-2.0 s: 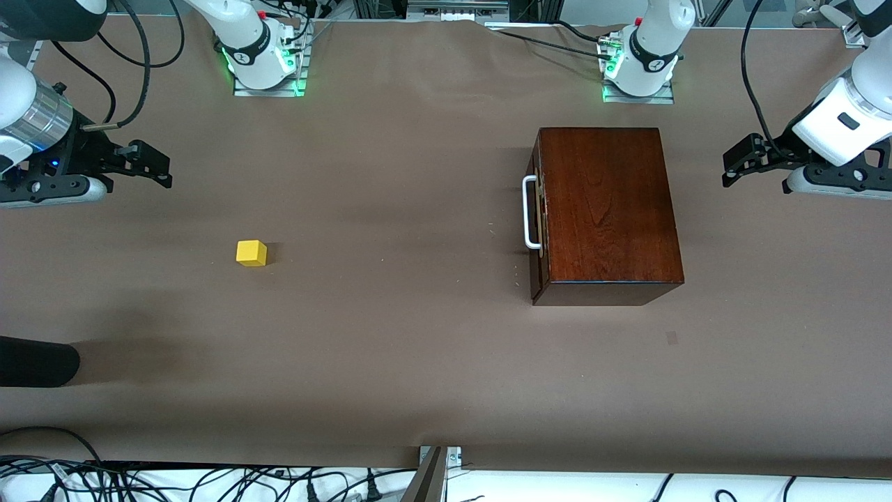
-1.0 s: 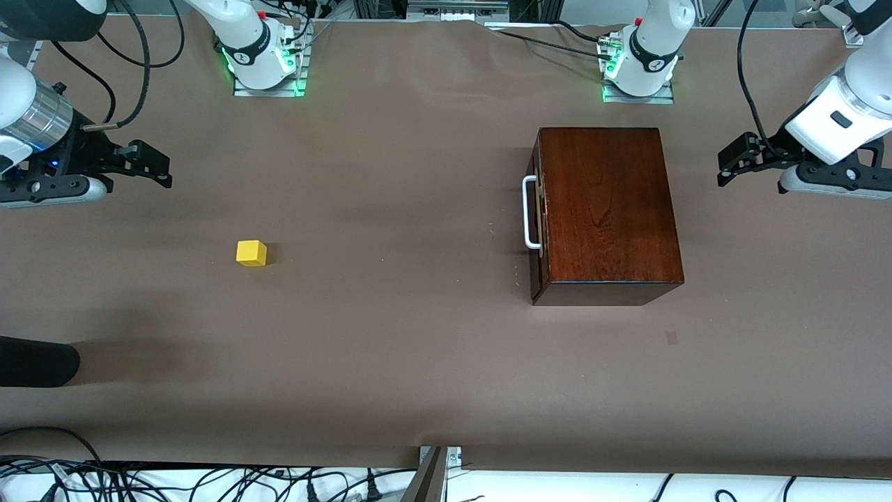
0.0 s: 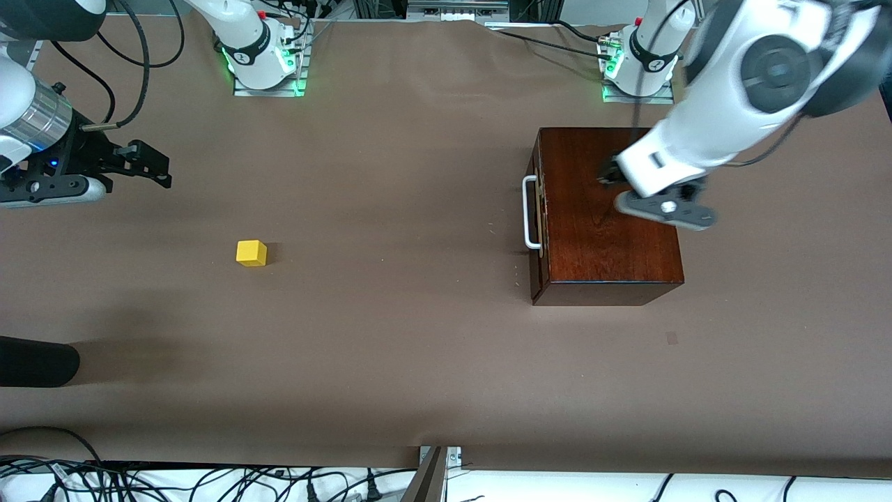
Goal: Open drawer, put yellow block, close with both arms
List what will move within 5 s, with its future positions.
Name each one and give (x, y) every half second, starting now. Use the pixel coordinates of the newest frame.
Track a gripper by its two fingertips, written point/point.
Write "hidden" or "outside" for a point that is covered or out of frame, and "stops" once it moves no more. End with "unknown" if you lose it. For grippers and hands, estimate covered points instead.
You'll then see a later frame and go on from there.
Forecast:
wooden drawer with white handle: (601, 213) (601, 213) (601, 213) (601, 213) (601, 213) (596, 213) (586, 213) (565, 213) (551, 213) stops
robot's left gripper: (608, 184)/(658, 197) (527, 195)/(574, 203) (486, 194)/(529, 197) (496, 207)/(537, 209) (492, 211)/(531, 213) (491, 214)/(528, 215) (475, 214)/(513, 214) (453, 214)/(490, 215) (439, 212)/(477, 214) (436, 212)/(475, 213) (450, 176)/(495, 175)

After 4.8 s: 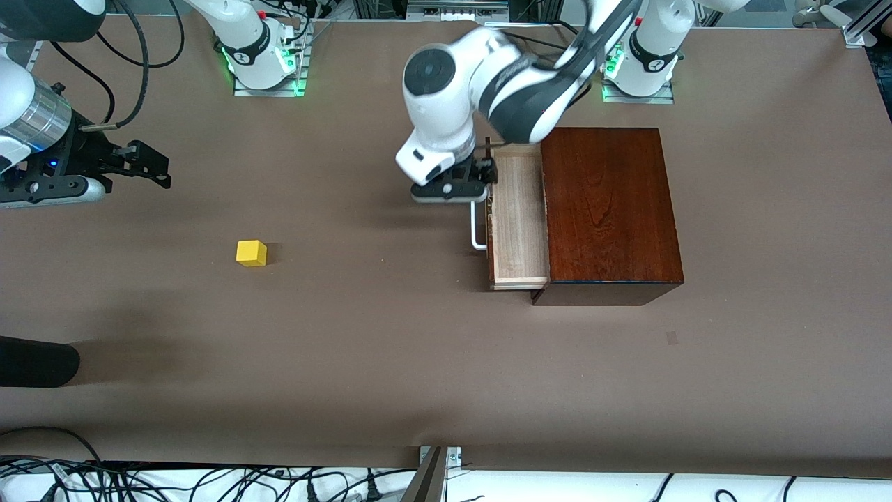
yellow block: (251, 252) (251, 252) (251, 252) (251, 252) (251, 252) (251, 252) (270, 248) (293, 242) (344, 223) (439, 188) (493, 156)
robot's left gripper: (439, 189)/(481, 189) (507, 187)/(557, 186) (638, 217)/(694, 220) (724, 209)/(785, 213) (745, 181)/(806, 181) (748, 183)/(806, 186) stops
robot's right gripper: (112, 188)/(166, 184) (113, 188)/(167, 184) (168, 233)/(214, 228) (213, 268)/(252, 263) (230, 262)/(266, 258) (237, 254)/(269, 250) (241, 257)/(262, 254) (252, 264)/(275, 257) (333, 242)/(355, 228) (430, 197)/(447, 178) (482, 161)/(493, 141)

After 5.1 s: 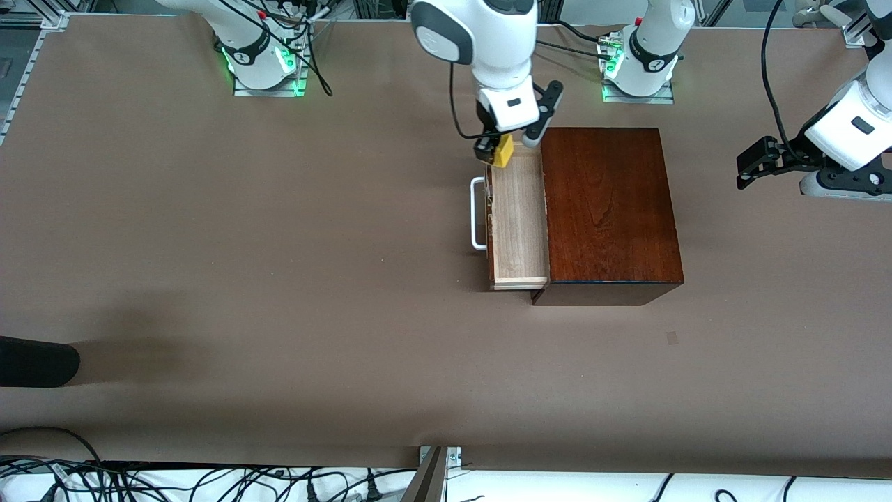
yellow block: (502, 151) (511, 177) (510, 188) stops
robot's left gripper: (742, 182)/(801, 187) (741, 182)/(800, 187) (741, 182)/(800, 187) (741, 182)/(799, 187) (741, 182)/(799, 187) (740, 182)/(799, 187) (740, 182)/(799, 187) (716, 178)/(776, 186) (606, 135)/(657, 158) (493, 152)/(530, 186) (441, 177)/(460, 216)
robot's right gripper: (490, 161)/(501, 141) (507, 186)/(513, 167) (508, 196)/(510, 177) (505, 202)/(506, 183) (503, 206)/(505, 181) (516, 200)/(521, 167) (430, 238)/(462, 203) (266, 245)/(325, 212) (120, 223)/(179, 205) (117, 223)/(171, 210) (118, 221)/(171, 208)

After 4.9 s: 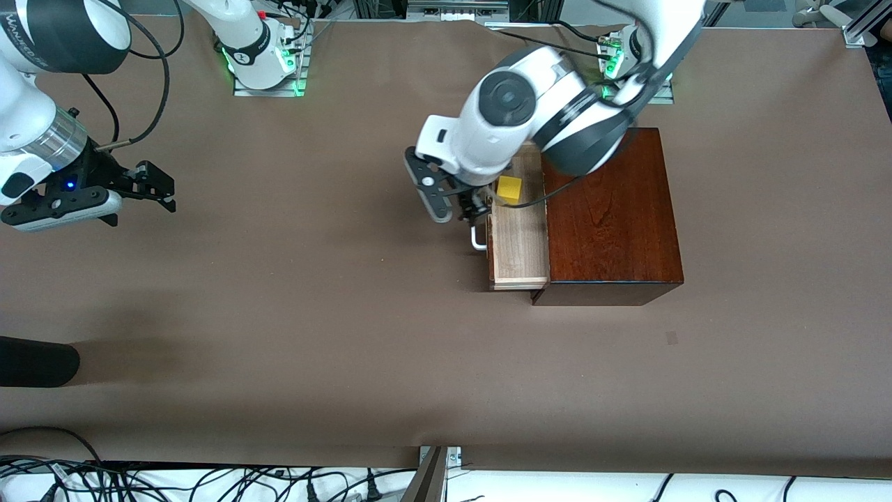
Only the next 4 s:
wooden drawer with white handle: (548, 213) (548, 213) (564, 213) (588, 213) (601, 213) stops
robot's left gripper: (445, 177)/(466, 216) (443, 194)/(445, 233) (472, 202)/(472, 240) (509, 199)/(509, 237) (519, 194)/(521, 233) (505, 170)/(528, 207) (642, 200)/(695, 229) (739, 179)/(801, 188) (730, 173)/(787, 178)
robot's right gripper: (118, 221)/(171, 208) (113, 221)/(167, 208) (101, 213)/(155, 202) stops

